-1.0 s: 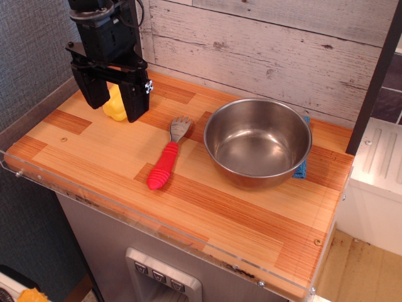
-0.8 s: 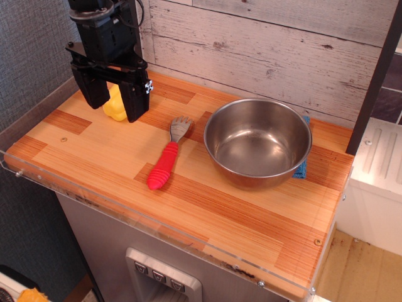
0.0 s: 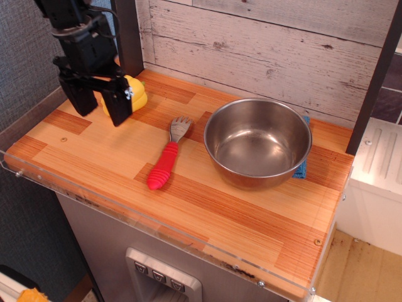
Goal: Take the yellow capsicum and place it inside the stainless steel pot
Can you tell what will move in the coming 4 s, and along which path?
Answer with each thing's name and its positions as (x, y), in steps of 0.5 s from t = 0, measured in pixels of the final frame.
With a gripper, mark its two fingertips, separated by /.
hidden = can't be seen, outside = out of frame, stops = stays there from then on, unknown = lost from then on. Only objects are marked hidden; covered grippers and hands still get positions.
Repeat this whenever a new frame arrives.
yellow capsicum: (124, 98) (125, 98) (126, 99) (126, 95) (141, 68) (226, 81) (258, 93) (248, 122) (237, 152)
black robot gripper: (88, 112)/(119, 123) (90, 103)/(120, 117) (100, 99)/(128, 114) (103, 101)/(129, 113) (120, 81)/(146, 91) (200, 93)/(226, 107) (229, 104)/(254, 122) (195, 88)/(225, 105) (162, 72)/(195, 88)

